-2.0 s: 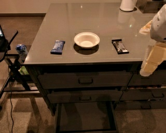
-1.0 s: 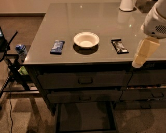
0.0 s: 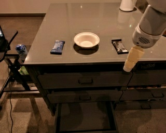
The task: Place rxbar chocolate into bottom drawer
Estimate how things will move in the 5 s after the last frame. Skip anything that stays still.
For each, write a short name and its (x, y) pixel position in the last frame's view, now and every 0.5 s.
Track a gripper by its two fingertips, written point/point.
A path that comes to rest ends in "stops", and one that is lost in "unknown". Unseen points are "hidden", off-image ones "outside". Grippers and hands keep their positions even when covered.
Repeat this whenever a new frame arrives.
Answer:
robot gripper with yellow fingers: (126, 70)/(135, 35) (124, 68)/(135, 35) (118, 62)/(132, 34) (116, 59)/(130, 33) (115, 58)/(130, 33) (112, 53)/(129, 33) (110, 50)/(129, 34) (110, 50)/(129, 35) (110, 51)/(129, 37) (110, 51)/(128, 39) (111, 51)/(129, 40)

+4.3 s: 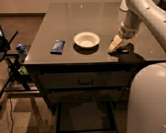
black chocolate rxbar: (120, 46) (120, 46) (120, 46) (120, 46) (120, 46) (120, 46) (121, 45) (122, 44) (123, 44) (130, 47) (135, 51)
robot gripper with yellow fingers: (109, 51)/(128, 39) (110, 51)/(129, 40) (111, 52)/(129, 41) (112, 52)/(129, 42) (112, 52)/(129, 42) (112, 52)/(129, 42) (116, 50)/(127, 43) (120, 47)/(125, 44) (122, 47)/(127, 44) (129, 51)/(134, 47) (133, 55)/(138, 51)

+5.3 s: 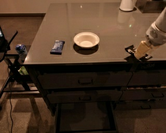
black chocolate rxbar: (138, 54) (139, 58) (138, 68) (135, 80) (135, 84) (131, 90) (123, 101) (119, 106) (118, 108) (115, 109) (113, 110)
robot gripper with yellow fingers: (136, 57)/(141, 53) (138, 63)/(143, 58) (136, 72)/(141, 68) (133, 84)/(138, 79) (133, 88)/(137, 83) (129, 93)/(134, 89) (121, 104)/(126, 101) (117, 109)/(122, 106) (116, 110)/(121, 108) (113, 111)/(118, 109) (110, 113)/(115, 111)

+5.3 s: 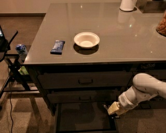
black chocolate rxbar: (111, 111) (107, 112) (105, 114) (101, 116) (99, 117) (97, 118) (95, 119) (93, 120) (92, 120) (91, 120) (91, 120)
robot gripper with yellow fingers: (109, 113)/(114, 112) (104, 114)/(109, 113) (102, 116)/(107, 115) (99, 118)/(103, 117) (97, 119)/(102, 118) (95, 120)/(100, 120) (93, 121)/(97, 121) (90, 121)/(95, 122) (89, 122)/(94, 123) (89, 121)/(93, 122) (88, 121)/(92, 122)

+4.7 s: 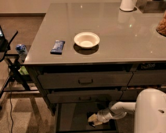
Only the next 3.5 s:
black chocolate rxbar: (91, 119) (90, 120) (89, 119) (88, 119) (87, 119) (87, 120) (87, 120) (86, 121)
robot gripper with yellow fingers: (88, 121)/(93, 122) (87, 121)/(92, 122) (86, 120)/(91, 121) (84, 120)/(89, 121) (84, 120)/(89, 121) (84, 121)/(89, 122) (84, 121)/(88, 122) (83, 121)/(90, 124)

